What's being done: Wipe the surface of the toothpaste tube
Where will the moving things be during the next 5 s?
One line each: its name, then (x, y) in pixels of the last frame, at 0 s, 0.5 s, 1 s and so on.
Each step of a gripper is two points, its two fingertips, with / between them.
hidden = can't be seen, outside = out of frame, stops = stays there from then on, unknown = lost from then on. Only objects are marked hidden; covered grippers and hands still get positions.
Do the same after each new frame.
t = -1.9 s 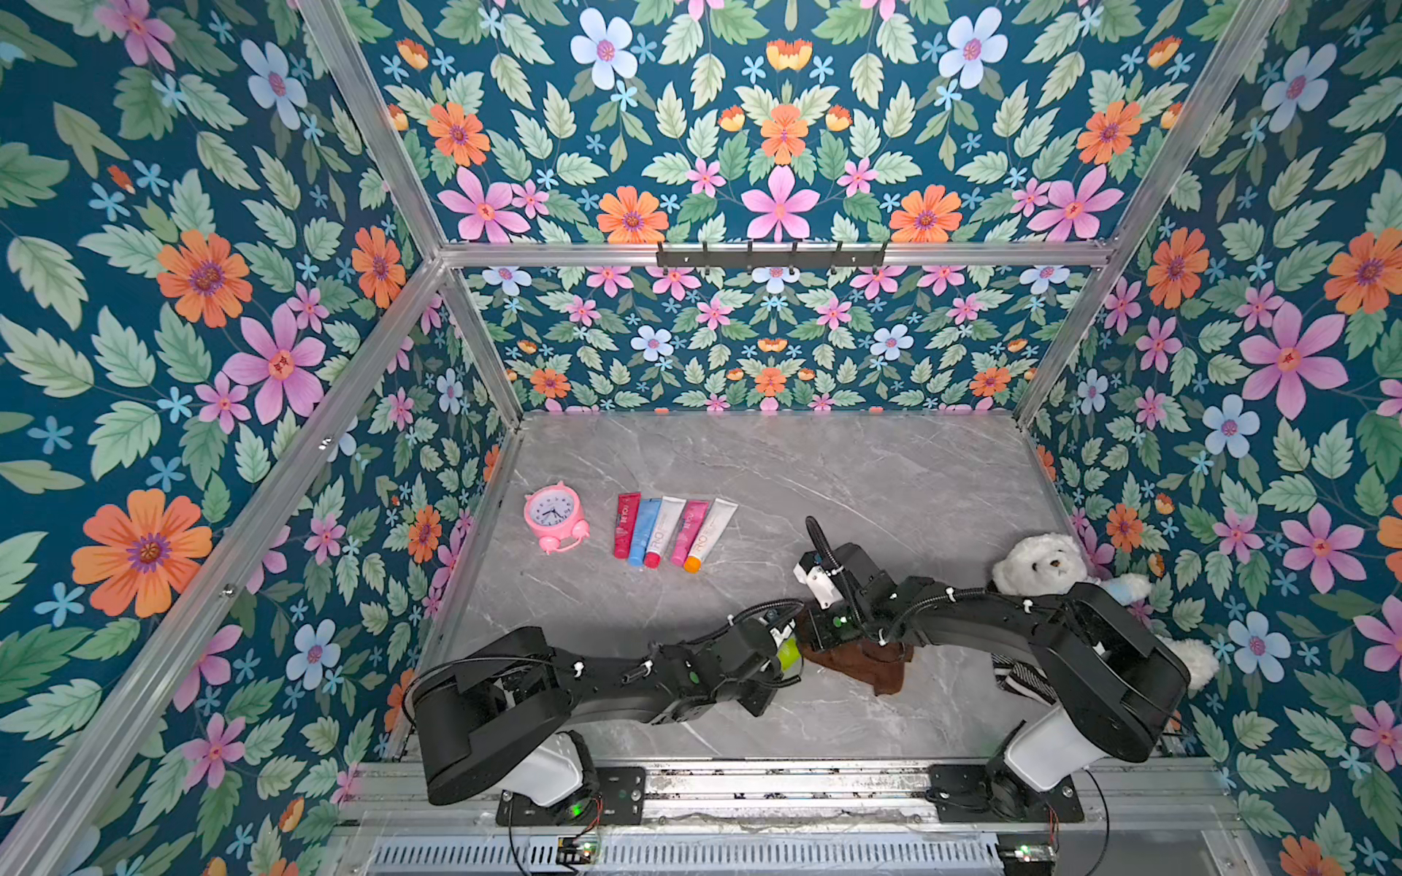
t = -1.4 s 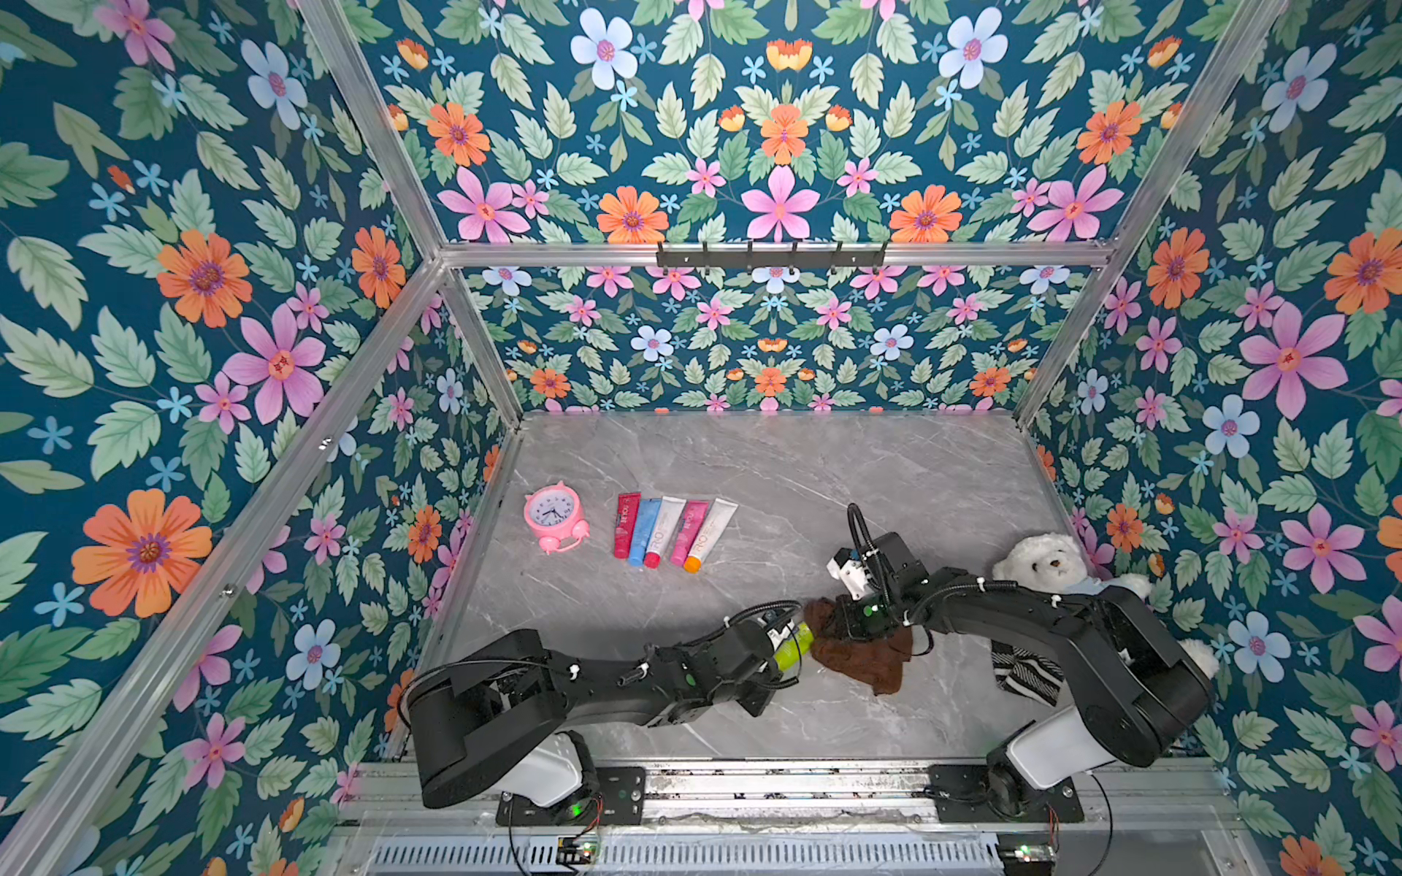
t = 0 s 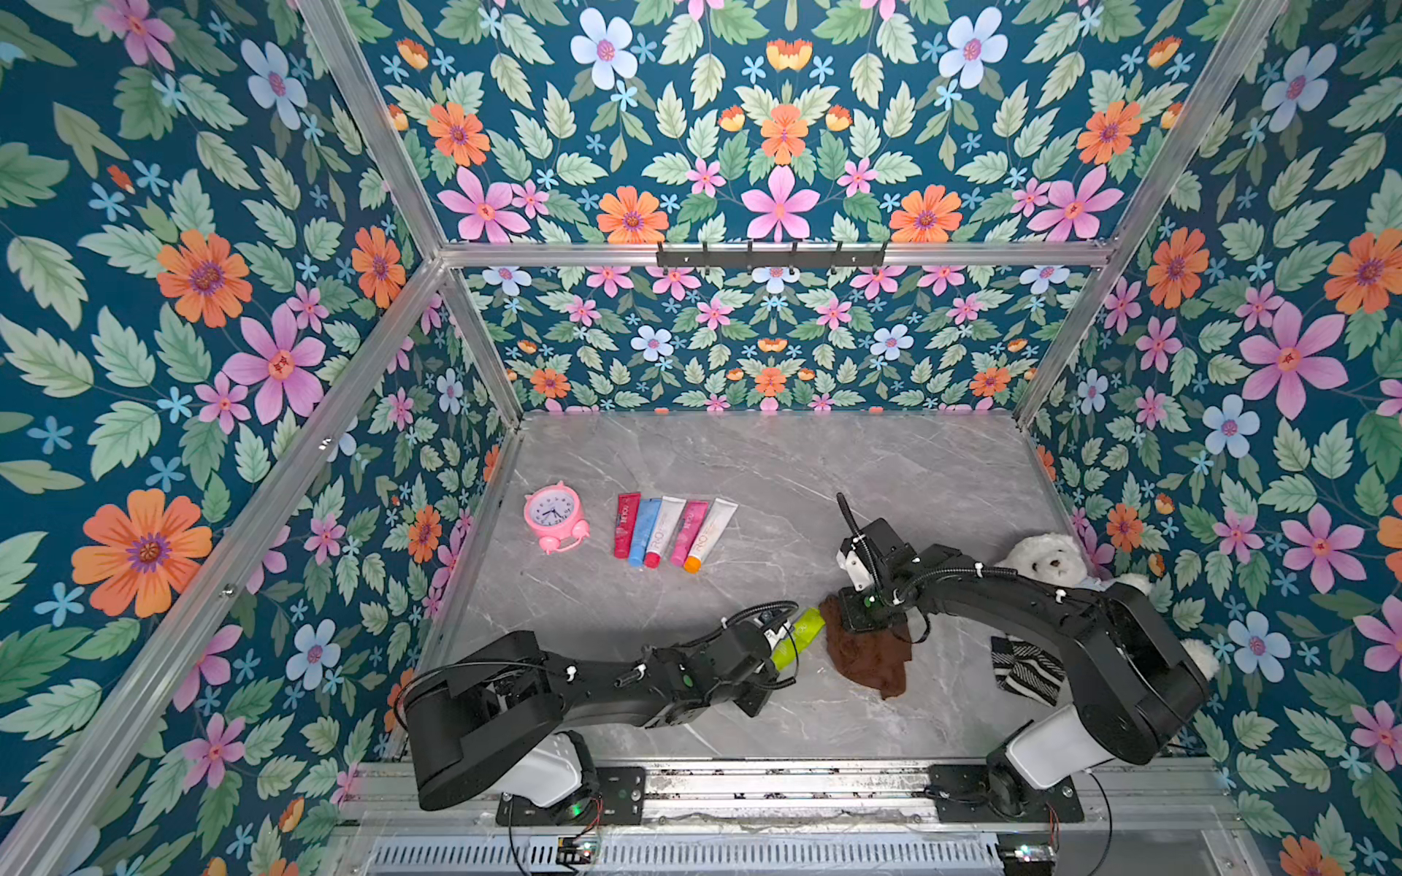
robot's right gripper: (845, 622)/(846, 622) (801, 633)/(802, 633) (796, 640)/(797, 640) (787, 641)/(788, 641) (827, 618)/(828, 618) (804, 615)/(805, 615) (796, 642)/(797, 642) (847, 610)/(848, 610) (791, 643)/(792, 643) (816, 632)/(817, 632) (809, 629)/(810, 629)

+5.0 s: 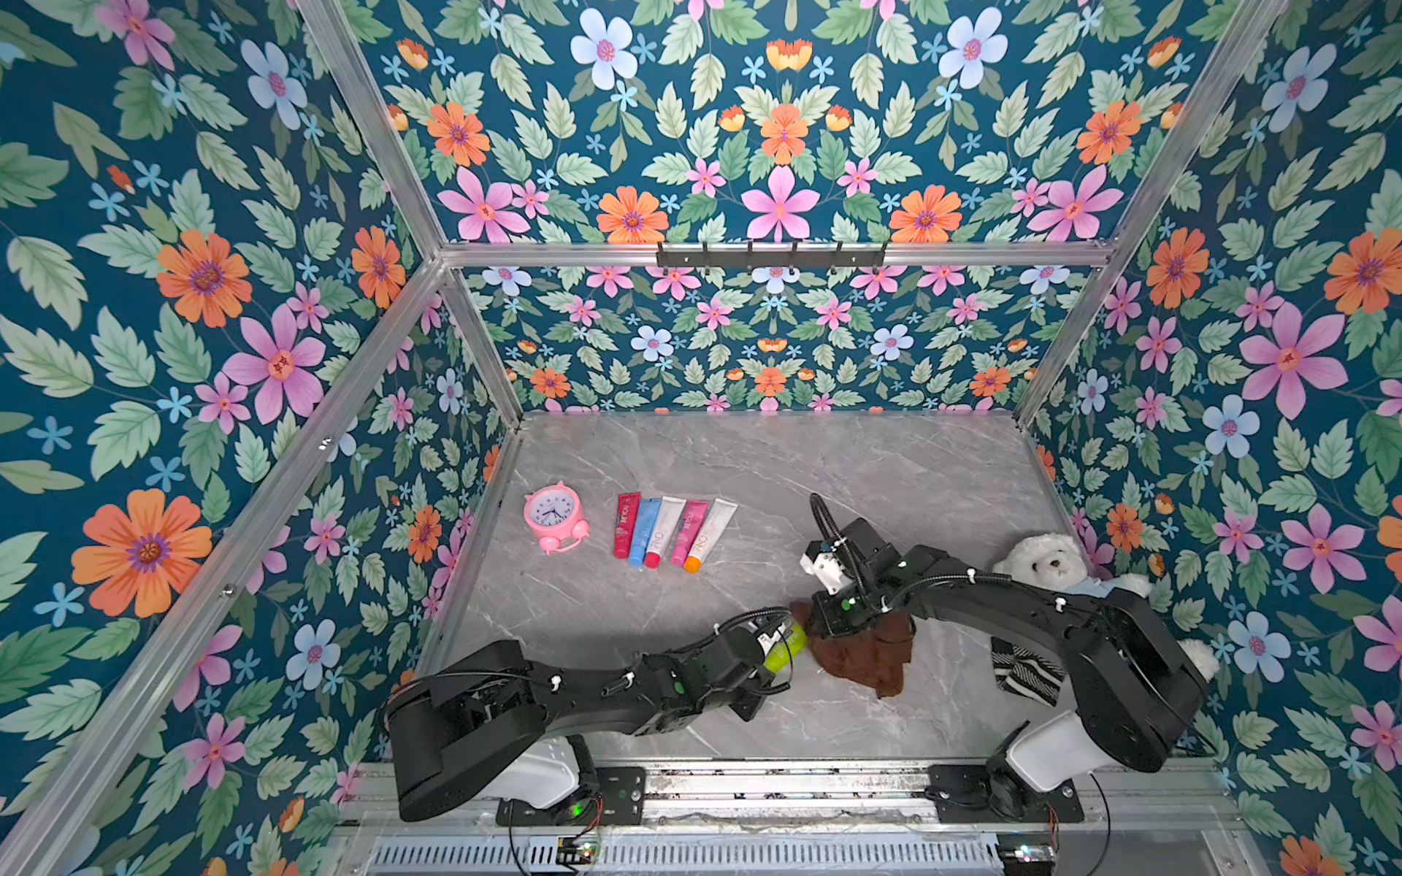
lime green toothpaste tube: (786, 642) (785, 645) (786, 645) (784, 646) (784, 646) (785, 645) (786, 644) (786, 635) (756, 565) (738, 532) (731, 538)
robot's left gripper: (760, 667)/(771, 677) (758, 668)/(770, 678) (759, 668)/(770, 678) (758, 669)/(769, 679) (760, 666)/(771, 675) (760, 666)/(771, 676) (760, 668)/(771, 677) (754, 660)/(766, 669) (739, 596)/(752, 599) (725, 554)/(738, 557) (713, 566)/(726, 570)
robot's right gripper: (809, 629)/(810, 629) (793, 644)/(794, 644) (820, 626)/(821, 626) (783, 657)/(784, 657) (811, 645)/(812, 645) (841, 610)/(843, 610) (796, 646)/(797, 645) (837, 628)/(838, 628) (842, 658)/(843, 658) (833, 663)/(834, 663) (827, 662)/(828, 662)

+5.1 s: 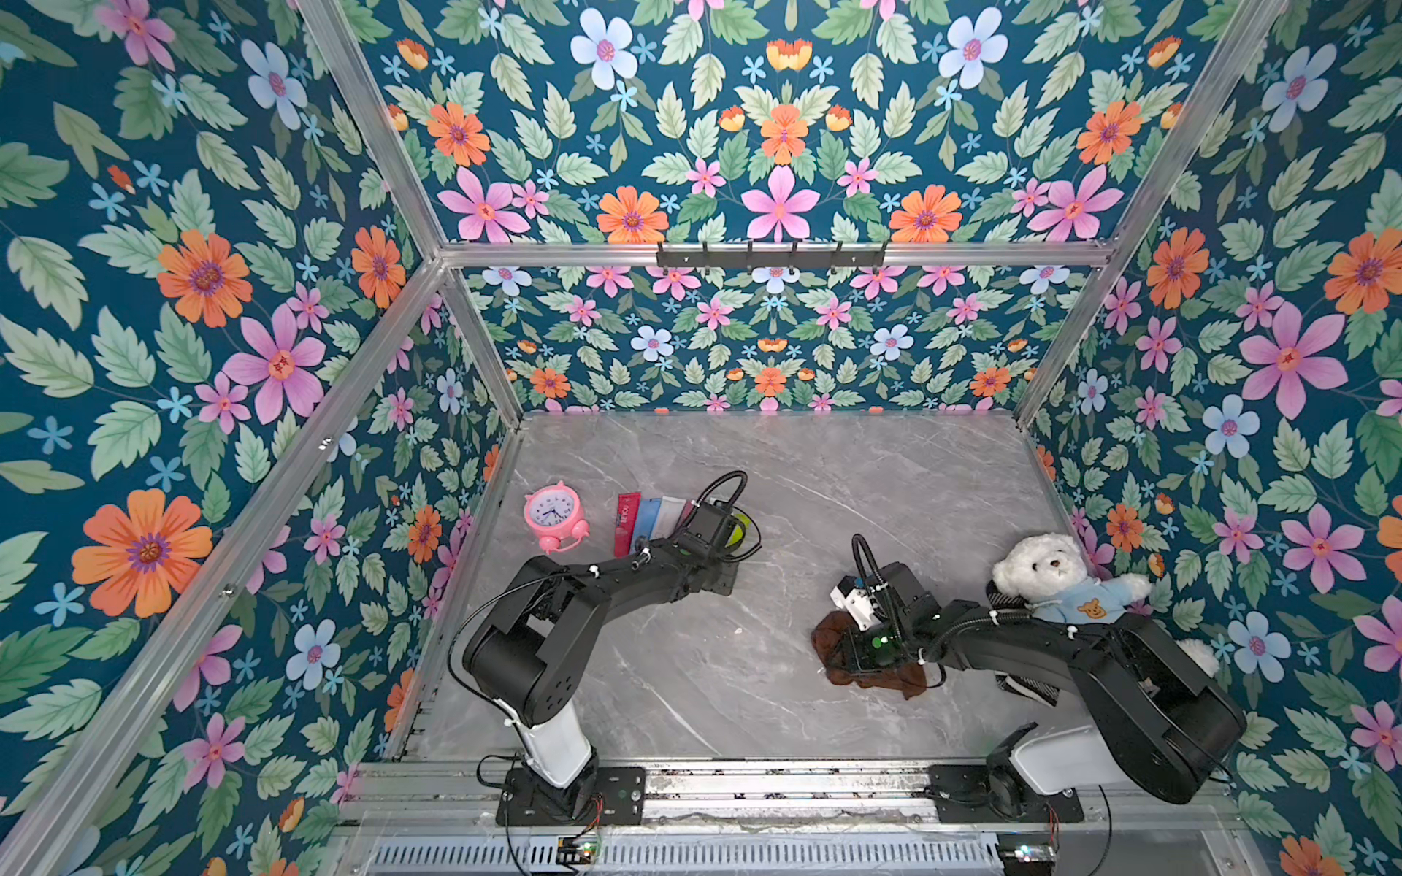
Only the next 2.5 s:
robot's left gripper: (713, 567)/(725, 570) (711, 560)/(731, 564) (696, 540)/(730, 546) (560, 515)/(608, 508) (553, 531)/(603, 524) (556, 533)/(609, 527)
robot's right gripper: (826, 663)/(829, 662) (826, 662)/(837, 662) (851, 645)/(867, 644) (908, 525)/(947, 532) (935, 541)/(988, 547) (948, 537)/(1001, 548)

